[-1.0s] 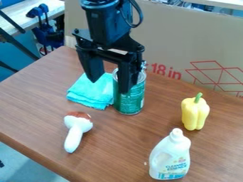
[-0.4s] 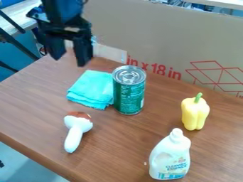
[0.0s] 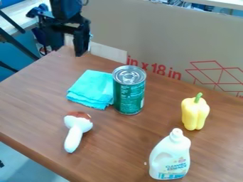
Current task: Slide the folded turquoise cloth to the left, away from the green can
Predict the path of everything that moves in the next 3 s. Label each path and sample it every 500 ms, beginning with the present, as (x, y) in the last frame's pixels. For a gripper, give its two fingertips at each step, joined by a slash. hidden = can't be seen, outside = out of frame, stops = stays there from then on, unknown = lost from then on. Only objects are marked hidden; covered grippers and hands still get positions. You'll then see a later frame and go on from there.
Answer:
folded turquoise cloth: (94, 89) (94, 89) (94, 89) (94, 89) (94, 90) (47, 89) (38, 88)
black robot gripper: (55, 51)/(78, 57) (65, 63)/(87, 69) (75, 76)/(96, 81) (83, 87)/(104, 92) (82, 91)/(103, 95) (34, 89)/(56, 94) (24, 87)/(46, 92)

